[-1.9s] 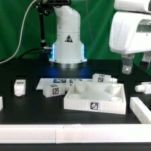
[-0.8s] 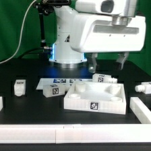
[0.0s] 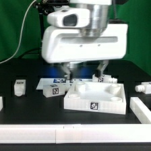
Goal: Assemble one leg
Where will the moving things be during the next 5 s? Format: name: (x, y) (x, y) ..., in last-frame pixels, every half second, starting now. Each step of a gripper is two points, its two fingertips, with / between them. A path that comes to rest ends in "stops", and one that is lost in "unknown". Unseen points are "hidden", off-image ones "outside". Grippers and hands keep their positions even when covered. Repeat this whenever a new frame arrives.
white square tabletop: (95, 97) (95, 97) (95, 97) (95, 97) (95, 97) (96, 97) (100, 97) (104, 98) (105, 101) (108, 110) (108, 112)
gripper: (74, 78)/(98, 76) (64, 82)/(88, 79) (59, 87)/(84, 87) (60, 88)/(84, 88) (61, 94)/(83, 95) (66, 95)/(80, 96) (72, 94)/(74, 95) (71, 98)/(73, 98) (71, 99)/(73, 99) (73, 111)/(75, 111) (72, 112)/(75, 112)

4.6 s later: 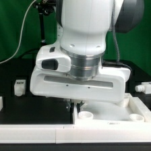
gripper: (73, 111)/(75, 111) (71, 111)/(76, 112) (57, 104)/(80, 106) (28, 87)/(55, 90) (30, 86)/(54, 91) (35, 78)/(51, 87) (39, 77)/(51, 85) (39, 77)/(50, 85) (46, 81)/(55, 90) (49, 84)/(57, 93) (51, 86)/(55, 91)

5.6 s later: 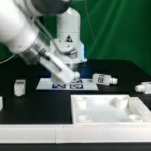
white table leg: (64, 77) (71, 68) (97, 65) (115, 63) (117, 64) (120, 64) (124, 67) (128, 78) (131, 87) (134, 93) (138, 99)
gripper: (58, 77)/(62, 81) (64, 65)/(70, 68) (99, 58)/(108, 60) (118, 62)/(128, 63) (128, 61)/(141, 61) (127, 65)/(140, 64) (116, 63)/(130, 63) (122, 75)/(136, 76) (122, 79)/(135, 81) (131, 86)/(144, 88) (132, 94)/(144, 95)

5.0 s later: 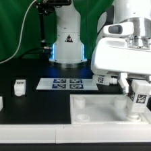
white square tabletop: (105, 112) (104, 112) (102, 112) stops
white table leg: (138, 99) (134, 101) (130, 103) (128, 104) (128, 104) (128, 104) (129, 104) (130, 104) stops
gripper: (132, 94)/(144, 95) (128, 97)/(140, 99) (122, 98)/(140, 100) (117, 97)/(144, 101) (114, 92)/(142, 96) (118, 87)/(148, 90) (112, 85)/(143, 89) (103, 88)/(135, 92) (119, 95)/outside (116, 97)/(148, 103) (111, 95)/(144, 101)

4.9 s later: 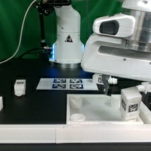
white square tabletop: (102, 112) (100, 111) (106, 111) (107, 112) stops
white table leg: (131, 105) (128, 104) (133, 104) (137, 103) (136, 103) (137, 104) stops
gripper: (112, 95)/(145, 101) (119, 96)/(136, 100) (123, 95)/(136, 100) (127, 92)/(136, 98) (126, 91)/(130, 96) (134, 91)/(136, 95) (133, 89)/(139, 96) (124, 88)/(146, 102) (127, 87)/outside (133, 84)/outside (118, 86)/(148, 91)

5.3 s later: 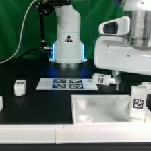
gripper: (122, 89)/outside (130, 95)/outside (137, 96)/(146, 100) (139, 97)/(142, 103) (129, 94)/(150, 104) (123, 96)/outside (129, 99)/(147, 104) (131, 99)/(140, 104) (131, 99)/(132, 104) (127, 97)/(145, 107) (123, 99)/outside

